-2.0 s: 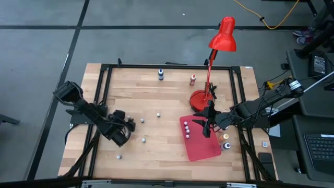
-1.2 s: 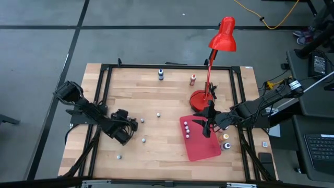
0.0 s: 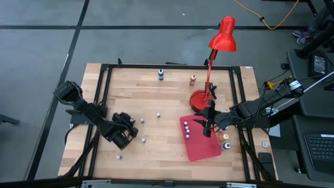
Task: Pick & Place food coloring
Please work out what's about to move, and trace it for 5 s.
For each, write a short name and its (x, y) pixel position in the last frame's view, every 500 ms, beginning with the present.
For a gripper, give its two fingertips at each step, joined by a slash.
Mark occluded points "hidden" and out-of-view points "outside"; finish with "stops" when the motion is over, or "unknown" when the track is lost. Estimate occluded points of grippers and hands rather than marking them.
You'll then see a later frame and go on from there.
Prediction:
small white-capped food coloring bottle: (131, 120) (132, 122) (132, 123) (137, 111) (141, 98) (151, 99) (156, 105) (156, 107) stops
robot's left gripper: (134, 119)/(135, 121) (134, 121)/(135, 123) (135, 123)/(136, 124) (140, 114)/(141, 115) (146, 98)/(147, 100) (156, 100)/(156, 101) (160, 108)/(160, 109) (160, 110)/(159, 111) stops
robot's right gripper: (193, 120)/(194, 115) (193, 118)/(194, 113) (192, 115)/(193, 110) (187, 119)/(186, 114) (184, 116)/(184, 109) (183, 115)/(182, 104) (172, 118)/(170, 105) (163, 117)/(161, 103) (161, 117)/(159, 103) (158, 118)/(156, 105) (157, 116)/(155, 103)

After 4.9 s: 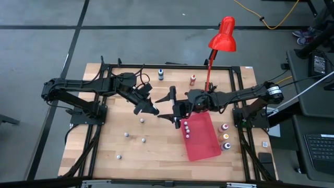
robot's left gripper: (159, 112)/(159, 113) (159, 112)/(158, 113) (158, 113)/(158, 114) (158, 113)/(158, 114) (158, 113)/(158, 114) (159, 109)/(159, 111) (152, 100)/(151, 103) (151, 98)/(151, 101) (153, 103)/(153, 106) (155, 104)/(155, 107) (159, 109)/(159, 113)
robot's right gripper: (157, 115)/(156, 102) (153, 117)/(151, 104) (153, 118)/(150, 105) (153, 116)/(151, 106) (153, 117)/(151, 107) (153, 115)/(152, 105) (154, 112)/(153, 102) stops

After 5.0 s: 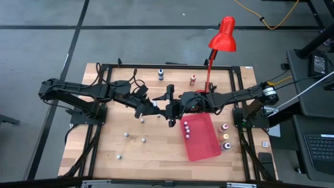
small white-capped food coloring bottle: (155, 106) (155, 106) (155, 106) (155, 106) (154, 107) (153, 108) (154, 107) (159, 107) (160, 106) stops
robot's right gripper: (154, 110)/(153, 100) (154, 110)/(153, 100) (154, 110)/(153, 100) (154, 110)/(153, 100) (159, 108)/(159, 96) (164, 99)/(166, 90) (158, 105)/(159, 97) (158, 107)/(160, 100) (159, 108)/(161, 100) (160, 107)/(161, 102) (160, 105)/(161, 103)

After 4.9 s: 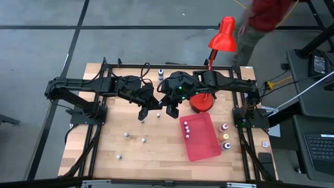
small white-capped food coloring bottle: (161, 104) (168, 107) hidden hidden hidden (195, 142) (188, 143) stops
robot's left gripper: (162, 105)/(162, 107) (158, 99)/(158, 103) (151, 80)/(152, 86) (150, 80)/(151, 86) (151, 77)/(152, 83) (152, 74)/(154, 79) (153, 73)/(154, 79) (153, 74)/(154, 80) (153, 75)/(153, 81) (131, 73)/(136, 78) (127, 89)/(132, 95)
robot's right gripper: (160, 105)/(161, 103) (167, 110)/(167, 108) (174, 118)/(174, 116) (193, 123)/(193, 122) (198, 141)/(198, 139) (194, 143)/(194, 141) (188, 144)/(188, 142) (188, 144)/(187, 141) (189, 146)/(188, 141) (189, 141)/(189, 136) (188, 140)/(188, 134)

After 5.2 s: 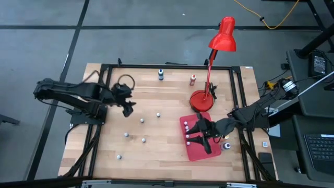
robot's left gripper: (132, 97)/(136, 103) (137, 110)/(138, 116) (136, 117)/(136, 125) (137, 118)/(136, 125) (139, 116)/(137, 123) (140, 114)/(138, 121) (141, 115)/(140, 122) (143, 118)/(141, 124) stops
robot's right gripper: (186, 140)/(185, 134) (186, 142)/(185, 136) (186, 141)/(185, 135) (186, 140)/(185, 135) (184, 135)/(184, 130) (182, 130)/(183, 126) stops

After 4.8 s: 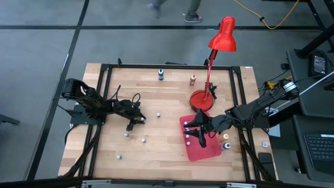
small white-capped food coloring bottle: (142, 120) (142, 120) (142, 120) (143, 119) (148, 118) (157, 114) (160, 106) stops
robot's left gripper: (146, 120)/(144, 124) (144, 120)/(143, 125) (144, 120)/(143, 124) (143, 121)/(143, 124) (153, 119)/(152, 121) (162, 114)/(162, 116) (165, 104)/(166, 106) (164, 107)/(164, 109) stops
robot's right gripper: (184, 132)/(184, 127) (184, 132)/(184, 127) (184, 132)/(184, 127) (184, 132)/(184, 127) (181, 128)/(181, 123) (182, 117)/(183, 109) (175, 110)/(176, 102) (165, 108)/(166, 100) (160, 110)/(160, 102) stops

